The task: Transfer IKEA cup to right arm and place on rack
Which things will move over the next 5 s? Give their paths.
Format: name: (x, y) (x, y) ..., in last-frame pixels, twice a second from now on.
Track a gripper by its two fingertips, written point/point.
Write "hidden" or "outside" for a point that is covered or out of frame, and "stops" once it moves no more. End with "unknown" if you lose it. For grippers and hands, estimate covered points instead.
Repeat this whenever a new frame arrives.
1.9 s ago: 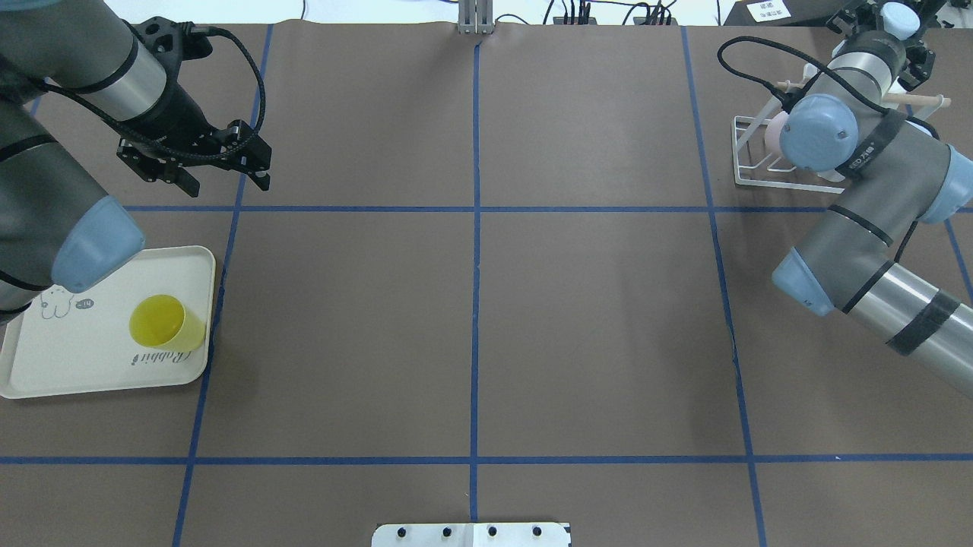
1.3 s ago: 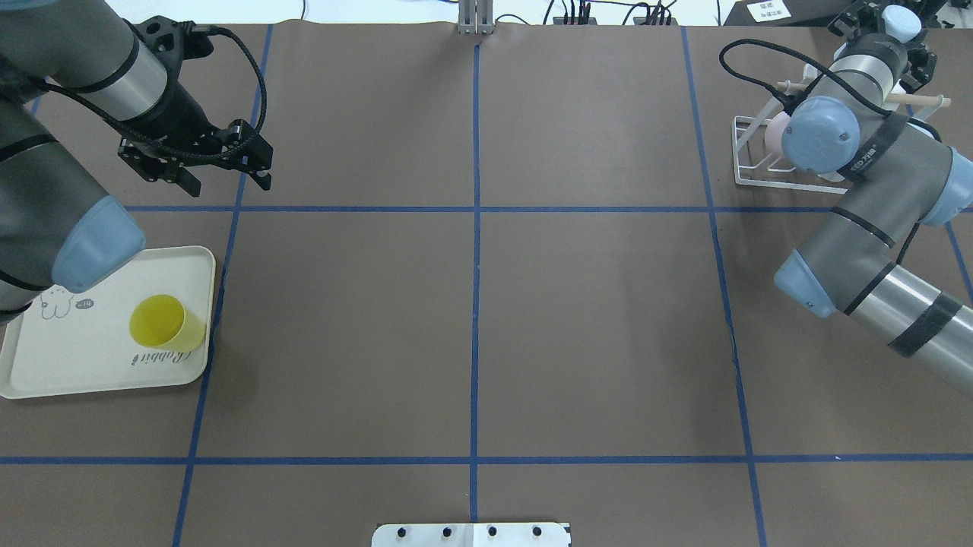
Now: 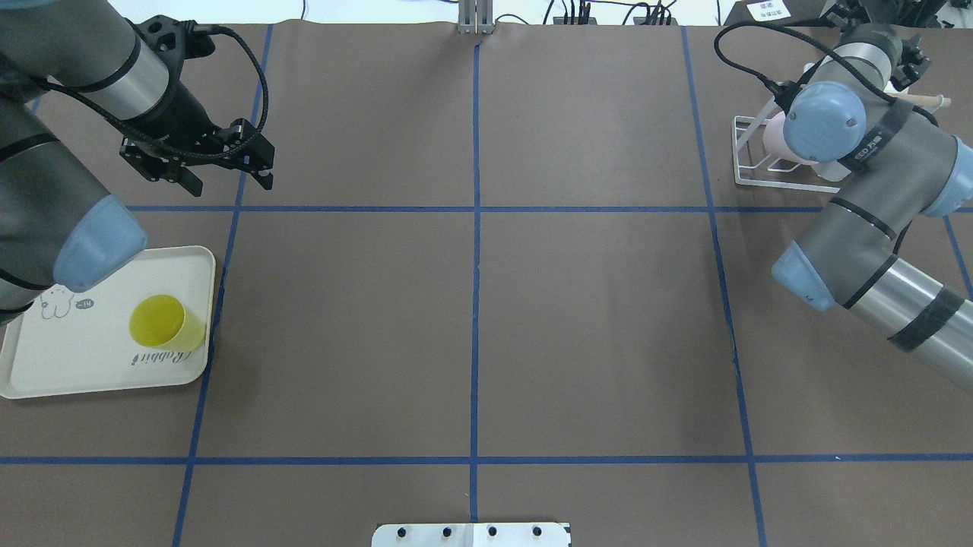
yellow cup: (166, 324) (166, 324) (166, 324) (166, 324) (166, 324) (166, 324) (166, 324) (168, 329) (149, 318) (187, 256) (273, 185)
robot's left gripper: (202, 189)/(267, 183) (194, 182)/(259, 178) (120, 199)/(186, 207) (67, 243)/(133, 253) (98, 299)/(159, 305) (99, 320)/(160, 324) (114, 326)/(154, 328) (137, 328)/(138, 328) (116, 318)/(117, 318) (140, 267)/(142, 266) (240, 196)/(242, 196)
robot's right gripper: (910, 38)/outside (860, 57)/outside (778, 86)/(805, 20) (720, 108)/(767, 56) (690, 128)/(740, 85) (682, 135)/(732, 92) (678, 139)/(727, 97) (674, 143)/(723, 100) (663, 147)/(712, 105) (618, 143)/(666, 98) (552, 151)/(598, 101)

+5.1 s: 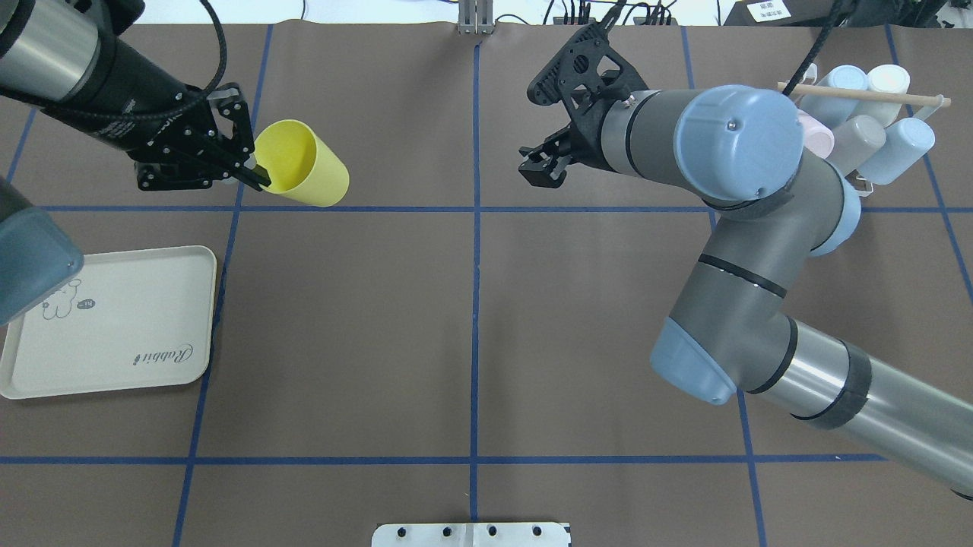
yellow cup: (301, 164) (339, 133) (376, 102) (401, 91) (412, 103) (421, 118) (426, 125) (427, 129) (425, 136) (422, 144) (436, 141)
robot's left gripper: (263, 183)/(264, 182) (317, 144)/(318, 143) (352, 120)/(352, 119) (374, 119)/(375, 118) (387, 139)/(388, 138) (393, 149)/(394, 147) (396, 152)/(397, 151) (398, 154)/(398, 153) (398, 154)/(400, 152) (378, 173)/(413, 120) (322, 180)/(374, 115)
robot's right gripper: (528, 154)/(573, 103) (466, 176)/(510, 121) (440, 196)/(483, 136) (428, 195)/(473, 135) (426, 191)/(473, 130) (426, 190)/(471, 127) (426, 190)/(470, 126) (426, 188)/(467, 128) (425, 186)/(460, 136) (425, 189)/(457, 147) (437, 184)/(468, 143)

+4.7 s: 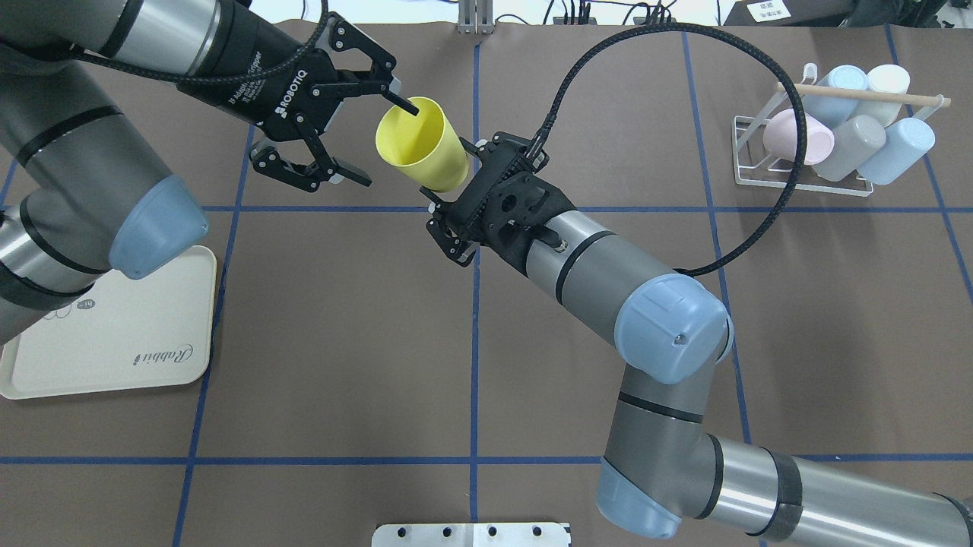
yellow cup: (423, 144) (447, 138) (488, 118) (549, 78) (634, 37) (700, 11) hidden hidden hidden hidden hidden
robot's left gripper: (353, 176)/(403, 105) (290, 188)/(341, 131) (236, 189)/(287, 147) (165, 187)/(218, 164) (105, 178)/(165, 176) (97, 181)/(158, 182) stops
robot's right gripper: (429, 189)/(460, 147) (450, 181)/(480, 140) (496, 165)/(526, 127) (567, 122)/(595, 80) (650, 87)/(668, 36) (747, 29)/outside outside outside outside outside (876, 1)/outside

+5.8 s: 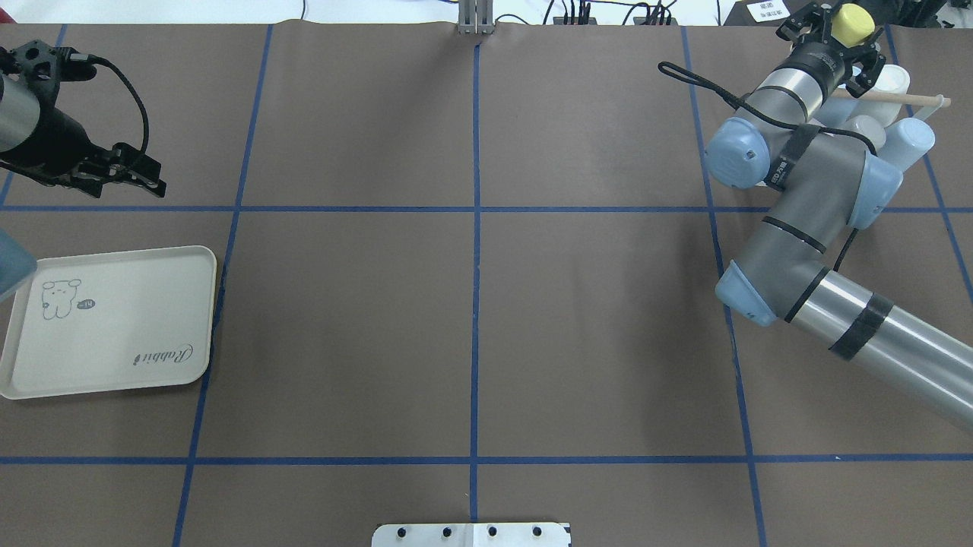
yellow cup: (847, 30) hidden hidden hidden hidden (795, 81) stops
robot's left gripper: (100, 190)/(160, 190) (99, 190)/(159, 190) (100, 190)/(160, 191) (100, 189)/(159, 190) (80, 174)/(140, 180) outside/(28, 159) outside outside outside outside outside
robot's right gripper: (874, 31)/(840, 5) (871, 34)/(836, 8) (872, 43)/(825, 8) (862, 41)/(815, 0) (831, 52)/outside (780, 76)/(809, 10) (758, 59)/(812, 12) (769, 61)/(824, 24) (868, 75)/(928, 46) outside outside

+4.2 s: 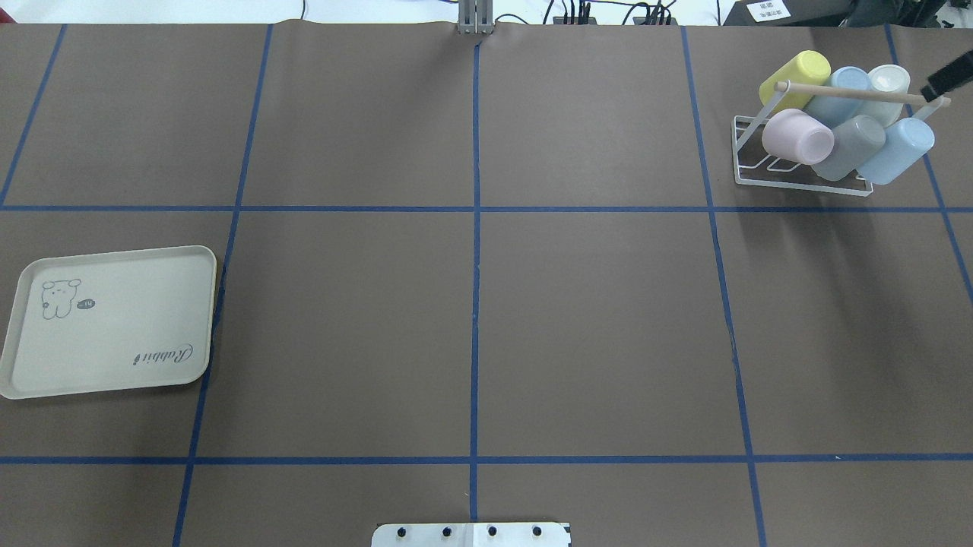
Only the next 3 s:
robot's right gripper: (923, 96)/outside outside outside stops

